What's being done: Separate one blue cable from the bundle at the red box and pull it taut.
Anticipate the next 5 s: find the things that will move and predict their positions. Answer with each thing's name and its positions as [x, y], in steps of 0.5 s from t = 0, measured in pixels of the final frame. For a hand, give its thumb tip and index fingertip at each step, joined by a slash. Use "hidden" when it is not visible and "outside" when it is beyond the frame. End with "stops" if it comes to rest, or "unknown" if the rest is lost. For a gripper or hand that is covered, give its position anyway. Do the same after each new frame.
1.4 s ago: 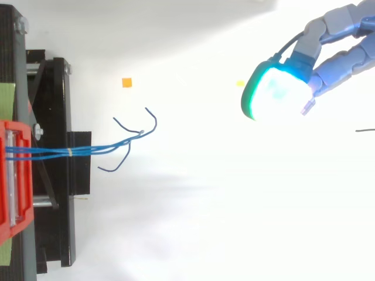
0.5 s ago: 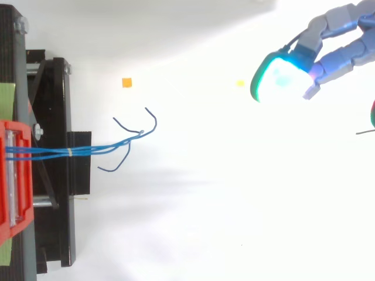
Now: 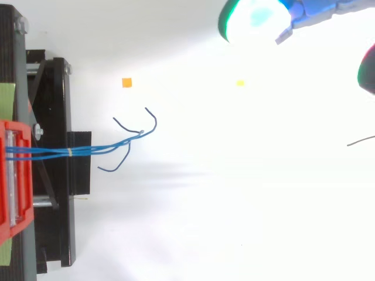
blue cable bundle: [88, 149] [88, 149] [88, 149] [88, 150] [89, 152] [89, 153] [89, 152] [93, 152] [96, 153] [98, 153] [98, 150]
single blue cable: [80, 150] [80, 150] [80, 150] [80, 151] [81, 152] [81, 153] [81, 152] [84, 153] [86, 154] [88, 154] [89, 150]
robot hand: [366, 71]/[246, 33] [270, 100]/[183, 64] [175, 129]/[119, 95] [115, 159]/[78, 127] [109, 190]/[70, 159] [103, 202]/[65, 175] [98, 188]/[64, 168] [94, 184]/[66, 169] [90, 176]/[68, 171] [84, 166]/[69, 171] [79, 161]/[66, 167]

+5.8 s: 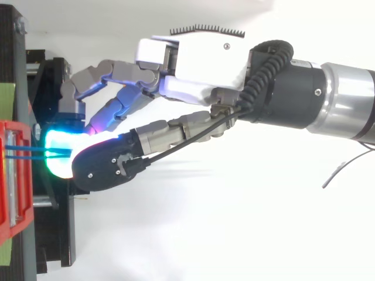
blue cable bundle: [97, 150] [99, 150] [97, 150] [99, 152] [104, 154] [104, 149] [105, 147] [114, 150] [118, 154] stops
single blue cable: [88, 151] [89, 151] [88, 152] [90, 153] [95, 154] [96, 150] [98, 148] [106, 151] [109, 153] stops
robot hand: [79, 170]/[63, 166] [83, 173]/[66, 166] [79, 174]/[65, 167] [82, 180]/[68, 169] [86, 180]/[74, 170] [85, 174]/[78, 166] [100, 183]/[88, 164] [122, 196]/[106, 167] [106, 168]/[110, 168] [104, 167]/[110, 168] [107, 175]/[111, 168]

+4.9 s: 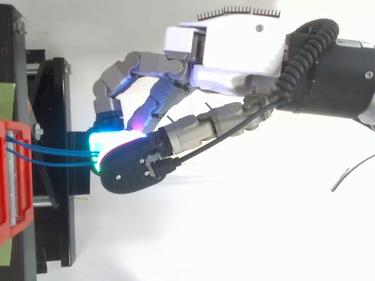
blue cable bundle: [117, 155] [117, 161] [117, 166] [116, 165] [116, 163] [115, 161] [116, 161] [116, 161] [117, 163] stops
single blue cable: [108, 154] [108, 161] [108, 166] [108, 164] [107, 162] [107, 160] [107, 160] [107, 161] [108, 162] stops
robot hand: [106, 173]/[111, 167] [110, 182]/[110, 171] [113, 188]/[109, 174] [108, 183]/[108, 174] [102, 178]/[107, 174] [99, 175]/[106, 174] [103, 185]/[105, 174] [106, 190]/[104, 174] [109, 193]/[105, 175] [108, 191]/[105, 175] [105, 187]/[104, 175]

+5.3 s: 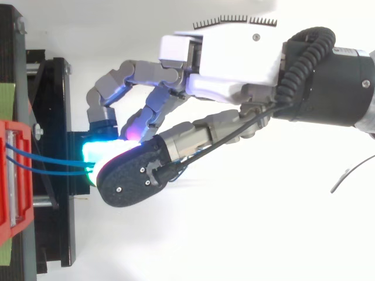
blue cable bundle: [117, 165] [116, 167] [117, 169] [118, 172] [121, 174] [120, 174] [119, 174] [122, 173] [122, 172] [121, 169] [120, 166]
single blue cable: [108, 164] [107, 166] [108, 169] [109, 172] [111, 173] [111, 174] [110, 175] stops
robot hand: [104, 185]/[104, 176] [106, 192]/[107, 176] [110, 198]/[108, 176] [111, 196]/[111, 175] [103, 182]/[112, 176] [115, 203]/[112, 176] [122, 213]/[112, 176] [120, 212]/[113, 176] [119, 211]/[113, 175] [114, 205]/[112, 175] [109, 199]/[111, 175]

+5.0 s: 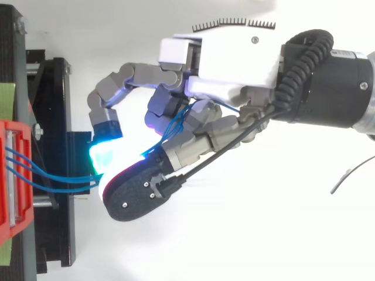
blue cable bundle: [120, 166] [119, 147] [115, 136] [115, 127] [113, 123] [110, 118] [109, 118] [110, 120] [109, 126] [108, 134] [109, 138]
single blue cable: [108, 178] [107, 168] [106, 159] [105, 155] [103, 155] [101, 155] [103, 158] [106, 160] [106, 158] [106, 156] [106, 154]
robot hand: [109, 199]/[111, 175] [100, 184]/[111, 173] [93, 164]/[106, 167] [88, 162]/[101, 160] [97, 169]/[95, 156] [105, 177]/[88, 151] [98, 156]/[85, 147] [89, 134]/[86, 144] [93, 148]/[88, 144] [103, 169]/[91, 148] [99, 162]/[92, 150]

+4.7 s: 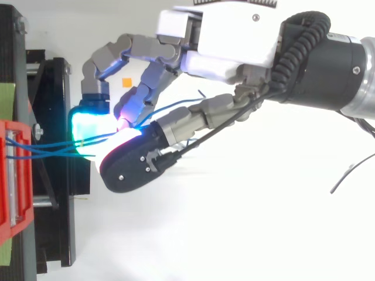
blue cable bundle: [108, 136] [109, 139] [107, 142] [108, 145] [112, 147] [111, 146] stops
single blue cable: [105, 155] [106, 155] [104, 157] [105, 164] [109, 156] [108, 155] [110, 154] [110, 155] [107, 166] [106, 181] [104, 176]
robot hand: [106, 172]/[92, 150] [98, 160]/[92, 150] [102, 170]/[94, 152] [113, 186]/[98, 156] [101, 168]/[98, 156] [100, 170]/[100, 155] [101, 168]/[100, 153] [104, 171]/[99, 152] [113, 185]/[96, 153] [107, 177]/[94, 153] [101, 169]/[94, 150]

